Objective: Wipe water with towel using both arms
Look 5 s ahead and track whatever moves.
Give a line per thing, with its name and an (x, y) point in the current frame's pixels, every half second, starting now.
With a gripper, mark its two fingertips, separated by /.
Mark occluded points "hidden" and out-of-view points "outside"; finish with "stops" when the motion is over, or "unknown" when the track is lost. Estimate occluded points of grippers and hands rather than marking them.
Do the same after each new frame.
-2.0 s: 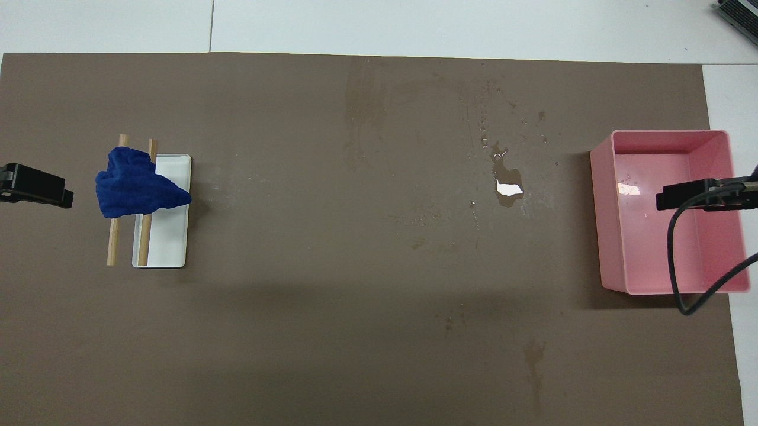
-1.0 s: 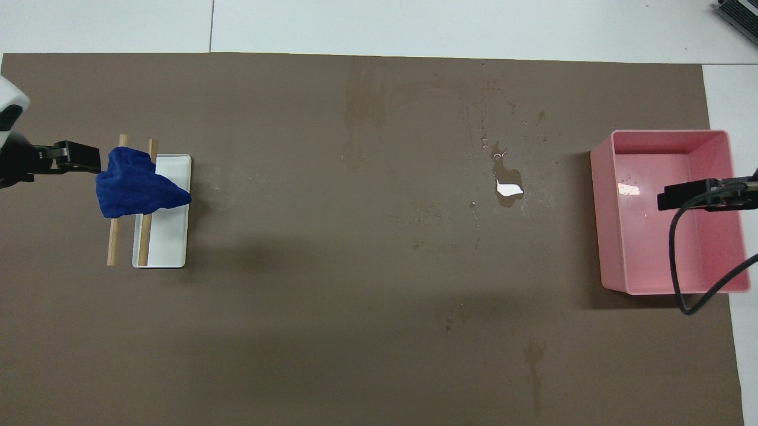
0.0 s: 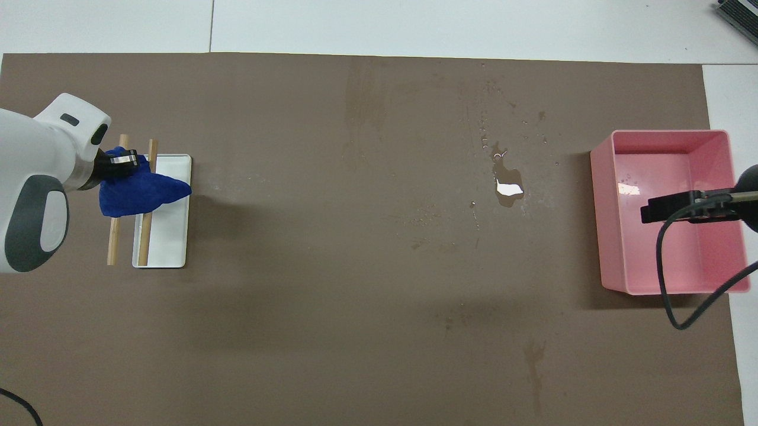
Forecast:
blue towel: (137, 186) (135, 185) (204, 140) (273, 135) (369, 178) (423, 199) (434, 197) (434, 195) (427, 205) (463, 226) (501, 211)
robot's left gripper: (123, 169)/(109, 173) (111, 150)/(106, 157) (183, 117)/(183, 128) (288, 117)/(288, 129) (367, 174)/(366, 186) (419, 177)/(420, 189) (421, 177)/(423, 189) (422, 178)/(423, 191) (387, 150)/(380, 211) (277, 138)/(243, 183) (156, 175)/(100, 184)
robot's right gripper: (708, 215)/(644, 215) (666, 228)/(613, 206) (601, 241)/(566, 195) (477, 249)/(457, 189) (449, 219)/(445, 154) (434, 223)/(430, 160) (431, 208)/(428, 170) (432, 195)/(431, 179) (430, 212)/(426, 199) (496, 230)/(486, 225) (511, 214)/(502, 215)

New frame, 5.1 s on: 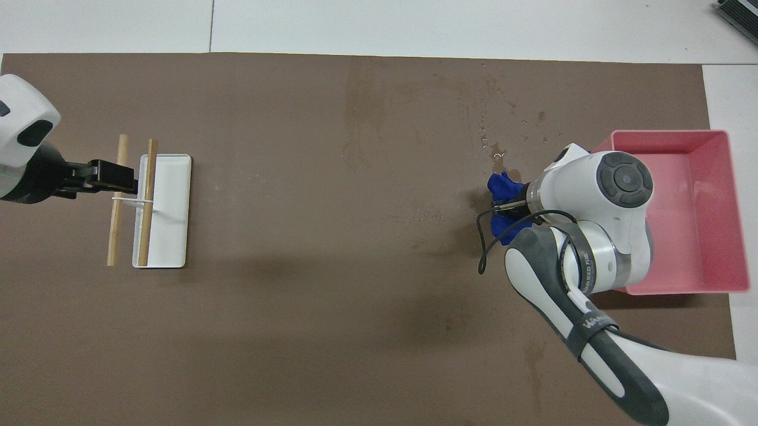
blue towel: (509, 208) (516, 184) (506, 164) (501, 147) (506, 135) (532, 143) (651, 174) (694, 190) (640, 211) stops
robot's left gripper: (132, 185)/(74, 190) (126, 201)/(66, 194) (116, 201)/(55, 194) (113, 202)/(52, 196) (111, 203)/(50, 199) (102, 198)/(40, 196) (89, 193)/(24, 190) (95, 184)/(30, 180) stops
robot's right gripper: (513, 209)/(504, 210) (522, 183)/(513, 185) (510, 157)/(501, 159) (505, 138)/(496, 140) (507, 130)/(498, 132) (567, 153)/(556, 155) (684, 179)/(673, 182) (698, 183)/(688, 188) (730, 175)/(688, 194) outside/(695, 214) (746, 210)/(680, 218)

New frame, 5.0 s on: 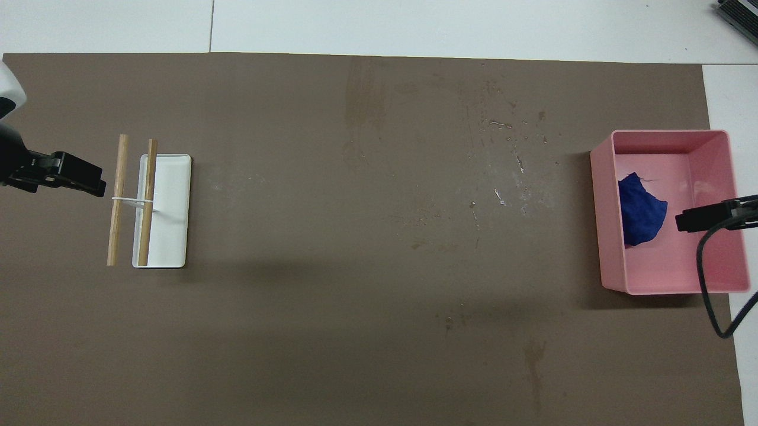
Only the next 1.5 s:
robot's right gripper: (747, 212)/(682, 221) (701, 211)/(634, 217) (702, 191)/(636, 196) (691, 194)/(626, 200)

